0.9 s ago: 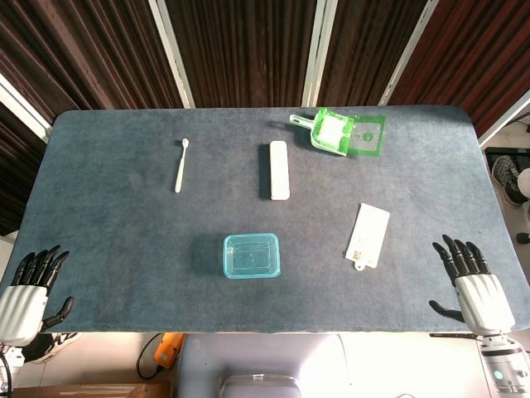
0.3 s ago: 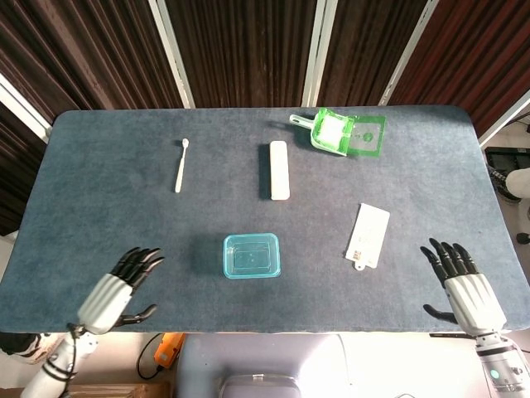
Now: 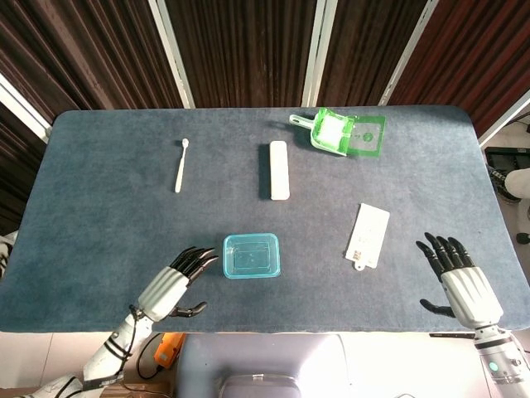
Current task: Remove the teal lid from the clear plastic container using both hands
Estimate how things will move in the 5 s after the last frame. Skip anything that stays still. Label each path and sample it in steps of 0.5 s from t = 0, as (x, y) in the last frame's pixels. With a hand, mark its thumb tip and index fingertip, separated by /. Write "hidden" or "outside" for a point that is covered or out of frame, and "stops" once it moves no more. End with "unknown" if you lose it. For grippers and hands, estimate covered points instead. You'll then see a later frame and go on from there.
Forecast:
teal plastic lid: (252, 255) (252, 255) (252, 255) (253, 253) (255, 252) (259, 258) (261, 264) (261, 265) stops
clear plastic container: (252, 255) (252, 255) (252, 255) (253, 253) (255, 252) (259, 258) (261, 264) (261, 265) stops
left robot hand: (205, 303)/(218, 257) (238, 284)/(250, 240) (242, 280)/(254, 237) (243, 277)/(255, 232) (245, 275)/(257, 231) (248, 281)/(262, 236) (251, 286)/(265, 241) (251, 287)/(264, 242) (249, 287)/(263, 242) stops
right robot hand: (421, 300)/(417, 241) (422, 298)/(417, 239) (428, 296)/(426, 236) (429, 296)/(427, 236) (423, 295)/(418, 236) (387, 294)/(370, 240) (329, 297)/(310, 262) (296, 299)/(283, 279) (284, 296)/(276, 282) (280, 293)/(274, 282) (277, 291)/(273, 282)

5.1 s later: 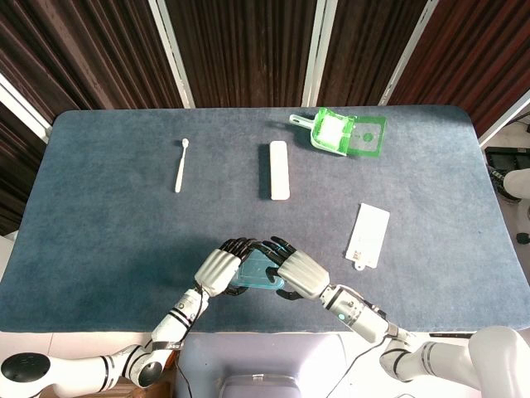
teal plastic lid: (257, 265) (257, 265) (257, 265) (256, 264) (257, 263) (257, 267) (258, 268) (260, 262) (261, 259) (281, 239) (304, 238)
clear plastic container: (257, 265) (257, 265) (257, 265) (256, 265) (257, 265) (257, 271) (258, 273) (261, 269) (272, 278) stops
left robot hand: (247, 287)/(258, 242) (247, 287)/(258, 242) (247, 287)/(258, 242) (246, 287)/(257, 244) (244, 288)/(256, 246) (242, 295)/(257, 252) (243, 297)/(258, 253) (245, 293)/(262, 252) (243, 290)/(261, 251) (220, 279)/(237, 239) (176, 272)/(185, 229)
right robot hand: (277, 291)/(272, 282) (277, 291)/(272, 282) (275, 290)/(272, 279) (274, 287)/(271, 276) (275, 279)/(272, 268) (276, 276)/(271, 266) (274, 279)/(269, 270) (276, 274)/(271, 265) (277, 268)/(274, 261) (296, 249)/(294, 242) (312, 246)/(303, 234)

